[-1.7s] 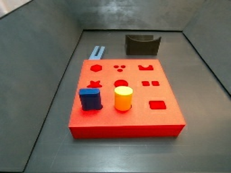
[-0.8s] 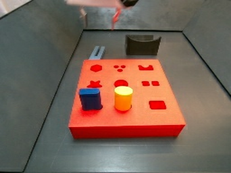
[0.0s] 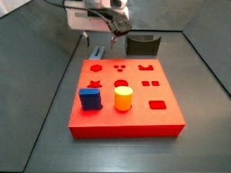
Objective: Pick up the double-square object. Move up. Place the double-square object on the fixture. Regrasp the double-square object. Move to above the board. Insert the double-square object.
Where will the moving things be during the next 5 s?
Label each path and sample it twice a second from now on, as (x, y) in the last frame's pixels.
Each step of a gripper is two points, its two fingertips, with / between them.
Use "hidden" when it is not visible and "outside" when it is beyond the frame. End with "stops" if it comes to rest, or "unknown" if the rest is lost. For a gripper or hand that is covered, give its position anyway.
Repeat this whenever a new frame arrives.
light blue double-square peg: (96, 56) (96, 56) (95, 56) (94, 56) (92, 56) (92, 52) (91, 43) (89, 31) (86, 12) (96, 3) (109, 1)
gripper: (112, 48)/(90, 47) (110, 52)/(90, 50) (110, 55)/(90, 52) (104, 53)/(95, 52) (102, 53)/(93, 52) (103, 49)/(94, 48) (102, 39)/(93, 38) (102, 28)/(92, 27) (101, 10)/(90, 9) (108, 1)/(96, 1) outside

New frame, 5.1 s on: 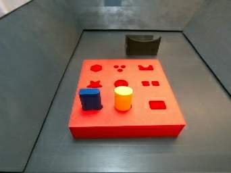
light blue double-square peg: (113, 1) (125, 0) (130, 0) (136, 1) (142, 1) (146, 9) (146, 23) (145, 36) (145, 38) stops
gripper: outside outside (136, 2)/(126, 2) (142, 2)/(131, 2) (149, 2)/(138, 2) (148, 18)/(138, 18) (147, 33)/(137, 34) (146, 44)/(138, 44) (154, 37)/(134, 37) (157, 21)/(135, 21) (164, 9)/(139, 7)

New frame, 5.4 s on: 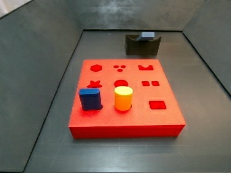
light blue double-square peg: (145, 38) (145, 38) (145, 38) (145, 38) (145, 38) (145, 38) (145, 38) (145, 38) (144, 37) (144, 28) (142, 8)
gripper: outside outside outside outside outside outside (162, 9)/(137, 8) (159, 27)/(135, 28) (152, 40)/(139, 41) (150, 30)/(139, 31) (149, 7)/(137, 8)

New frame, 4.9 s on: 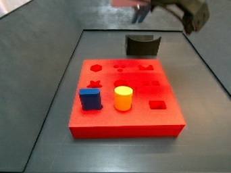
light blue double-square peg: (143, 10) (138, 1) (131, 1) (125, 4) (130, 10) (135, 16) (152, 26) (158, 41) (161, 51) (159, 56) (155, 61)
gripper: (149, 11)/(138, 13) outside outside outside outside outside (166, 14)/(147, 14) (172, 36)/(155, 36) (171, 45)/(154, 44) (173, 47)/(156, 47) (166, 55)/(150, 54)

